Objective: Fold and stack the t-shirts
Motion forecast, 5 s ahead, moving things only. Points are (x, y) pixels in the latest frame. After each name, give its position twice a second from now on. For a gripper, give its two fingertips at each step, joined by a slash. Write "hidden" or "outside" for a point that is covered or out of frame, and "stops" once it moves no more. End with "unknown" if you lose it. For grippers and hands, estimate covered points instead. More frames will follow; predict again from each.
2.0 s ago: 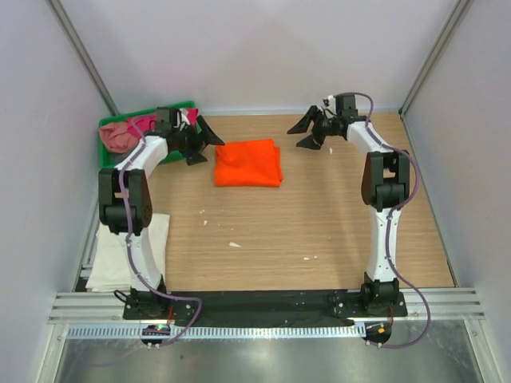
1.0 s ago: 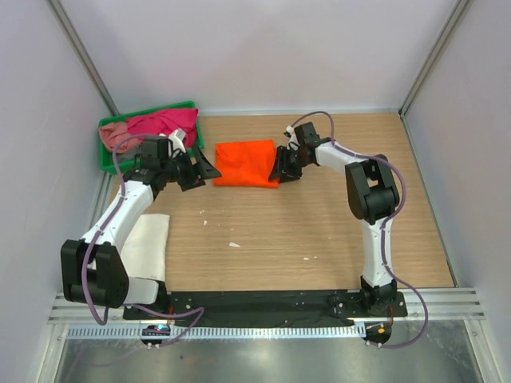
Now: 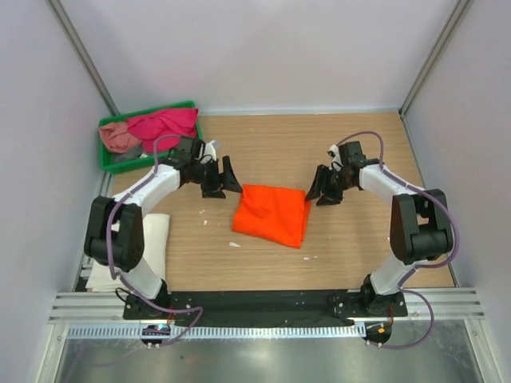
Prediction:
robot's left gripper: (226, 196)/(242, 190) (234, 186)/(248, 182) (245, 187)/(246, 187) (248, 181)/(249, 180) (238, 179)/(251, 175) (241, 197)/(249, 194) (269, 192)/(273, 188) (270, 186)/(274, 181) (273, 181)/(276, 176) (265, 184)/(271, 180) (263, 207)/(268, 204)
robot's right gripper: (306, 200)/(316, 204) (300, 190)/(309, 194) (301, 192)/(301, 192) (310, 197)/(310, 197) (316, 194)/(326, 199) (285, 171)/(289, 173) (287, 204)/(287, 204) (303, 205)/(303, 205) (298, 196)/(298, 196) (311, 197)/(313, 199) (275, 226)/(275, 226)

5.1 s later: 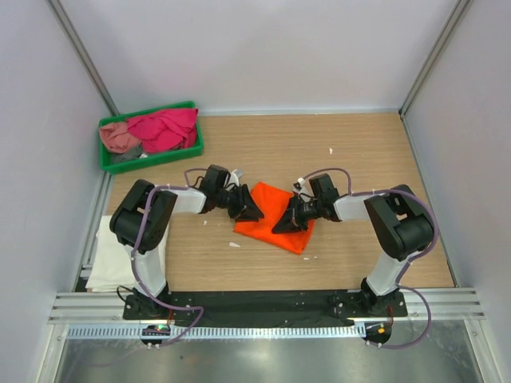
robot's left gripper: (259, 219)/(264, 215) (257, 222)/(262, 219) (264, 209)/(270, 206) (280, 235)/(283, 233) (283, 222)/(296, 219) (214, 200)/(232, 190) (199, 207)/(217, 194) (197, 220)/(215, 205) (196, 228)/(214, 210) (212, 227)/(224, 206) (241, 220)/(252, 199)
robot's right gripper: (273, 231)/(273, 231) (295, 249)/(295, 249) (295, 228)/(296, 229) (308, 222)/(309, 223) (325, 231)/(327, 232) (311, 220)/(313, 221) (289, 211)/(307, 204) (265, 262)/(270, 238) (250, 251)/(252, 236) (254, 233)/(254, 232) (264, 226)/(264, 225)

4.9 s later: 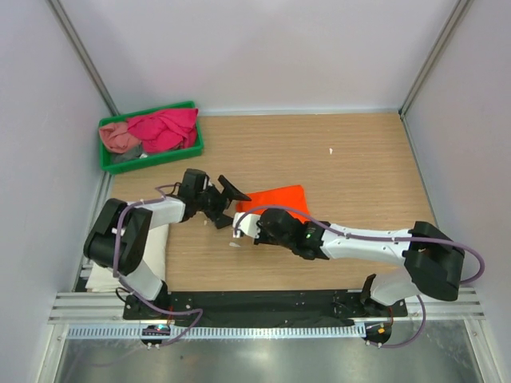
folded orange t-shirt: (274, 212) (275, 211) (259, 211) (215, 204) (176, 202) (155, 208) (144, 215) (141, 221) (141, 228) (137, 237) (134, 244)
robot's left gripper: (238, 220)/(250, 199) (253, 213)/(258, 201) (245, 195)/(246, 195) (194, 192)/(194, 192) (145, 185)/(145, 184) (119, 203)/(119, 203) (114, 211)/(115, 211) (109, 223)/(109, 223) (110, 238)/(110, 237) (110, 246)/(110, 245) (98, 262)/(111, 233)
robot's right gripper: (262, 226)/(262, 225) (265, 225)/(266, 225) (279, 222)/(294, 204) (282, 217)/(307, 199) (282, 224)/(306, 206) (281, 225)/(306, 206) (280, 229)/(303, 209) (281, 232)/(304, 212) stops

